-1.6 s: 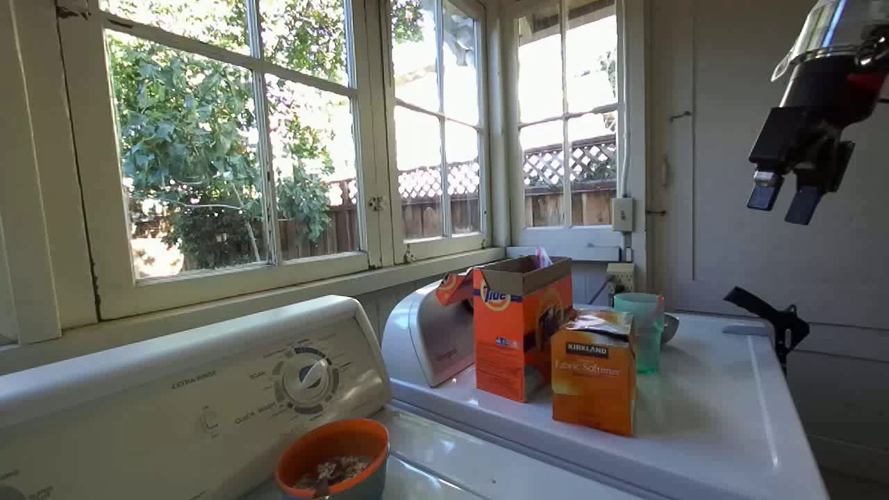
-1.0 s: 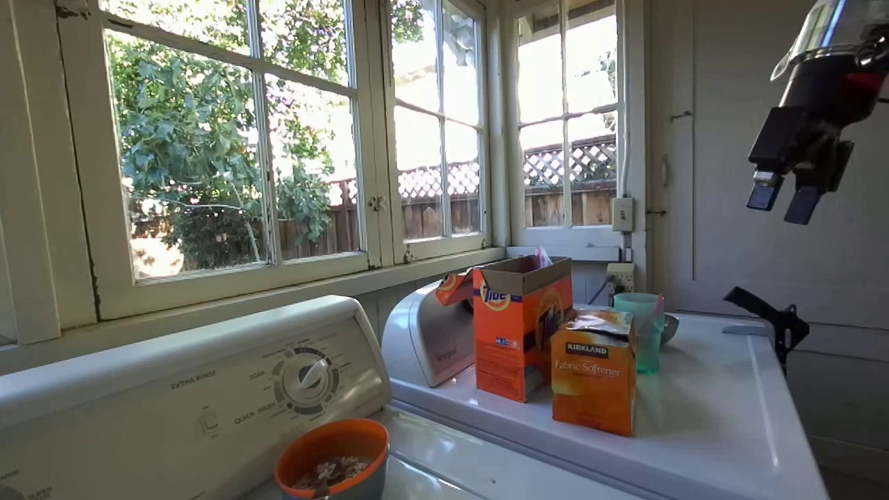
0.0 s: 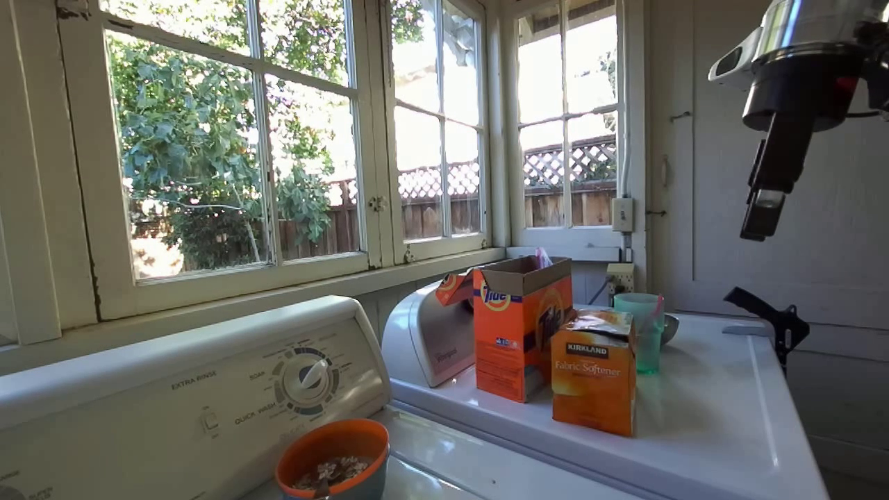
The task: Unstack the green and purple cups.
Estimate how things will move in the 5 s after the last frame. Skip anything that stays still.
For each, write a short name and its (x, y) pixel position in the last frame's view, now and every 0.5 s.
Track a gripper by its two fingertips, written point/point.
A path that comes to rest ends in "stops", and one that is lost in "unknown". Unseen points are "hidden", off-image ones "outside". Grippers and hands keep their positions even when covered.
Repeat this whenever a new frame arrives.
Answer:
gripper: (751, 241)/(759, 237) (741, 260)/(767, 262) (735, 269)/(768, 275) (724, 274)/(766, 283) (700, 303)/(767, 321) (696, 354)/(792, 385) (695, 377)/(799, 416) (696, 385)/(802, 430) (687, 406)/(793, 469) (673, 459)/outside outside

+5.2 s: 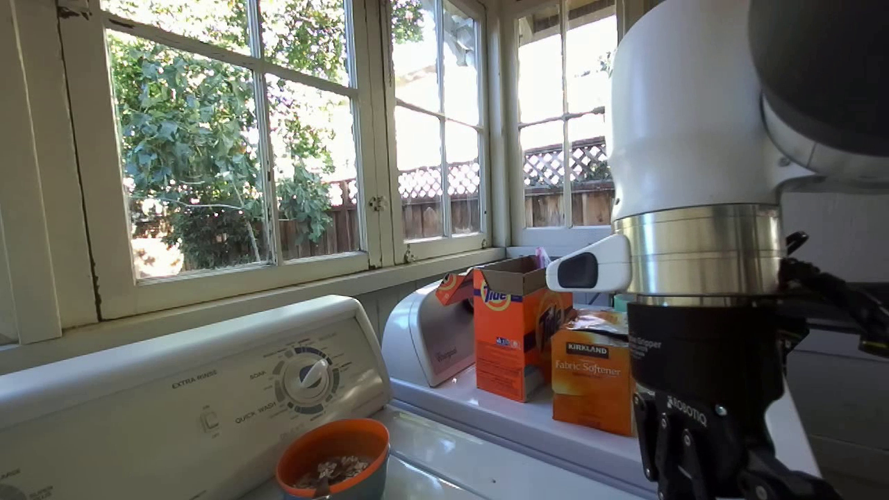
gripper: outside outside outside outside outside outside (705, 463)/outside (719, 451)/outside (740, 477)/outside (743, 493)/outside (739, 496)/outside

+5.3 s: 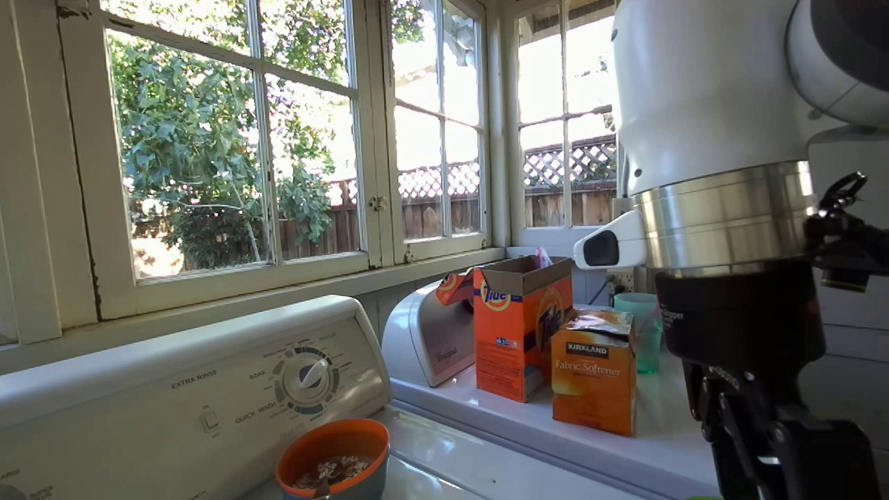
gripper: outside outside outside outside outside outside outside outside outside outside (711, 487)/outside

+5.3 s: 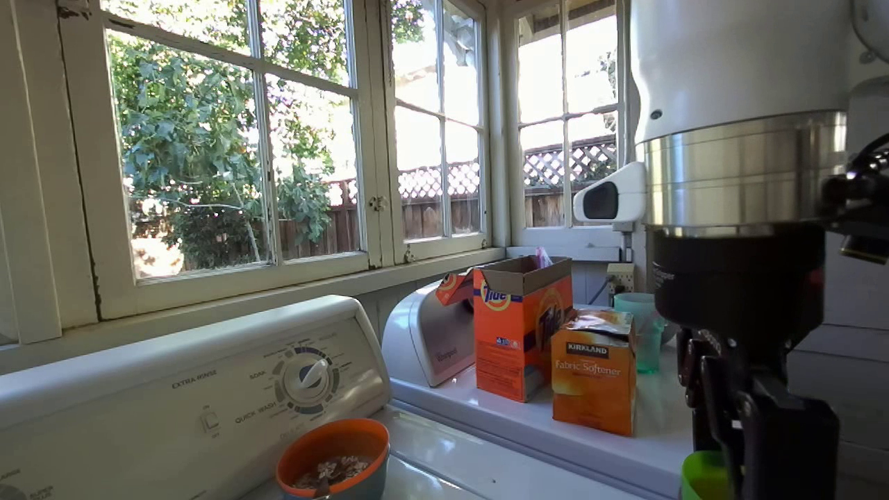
green plastic cup: (736, 483) (729, 490) (718, 496) (688, 494) (658, 492) (692, 492) (726, 492) (712, 496) (684, 493) (676, 493) (676, 493)
gripper: (711, 465)/outside (712, 477)/outside outside (645, 480)/outside (639, 490)/outside (699, 492)/outside (717, 489)/outside outside (672, 486)/outside (647, 456)/outside (668, 468)/outside

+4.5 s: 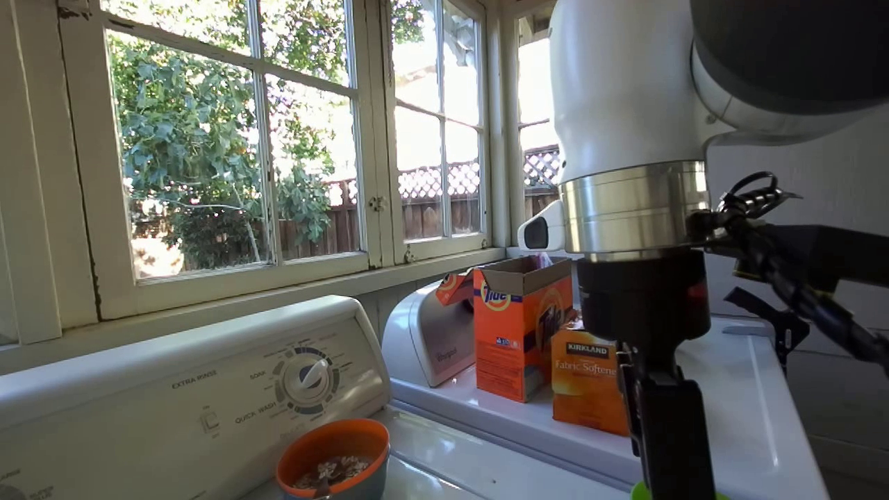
green plastic cup: (676, 493) (676, 493) (676, 493) (683, 484) (686, 473) (685, 452) (668, 432) (639, 417) (610, 401) (571, 422) (537, 453)
gripper: (648, 457)/outside (665, 465)/outside outside outside (701, 479)/(704, 484) (700, 464)/(703, 468) (702, 416)/(705, 420) (687, 383)/(689, 387) (634, 374)/(636, 377) (583, 414)/(585, 418) (545, 448)/(546, 452)

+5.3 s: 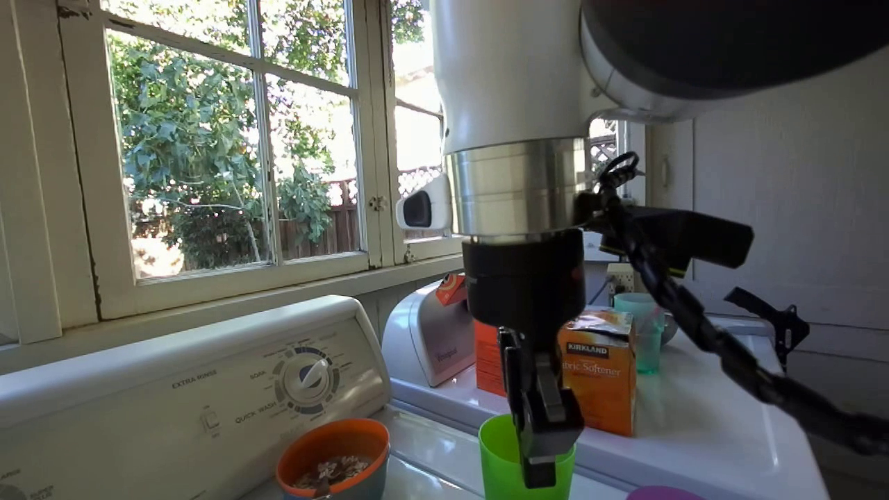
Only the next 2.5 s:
green plastic cup: (526, 465) (536, 478) (540, 479) stops
gripper: (537, 473)/(538, 476) outside outside (537, 478)/outside (536, 374)/(553, 446) (614, 369)/(630, 424)

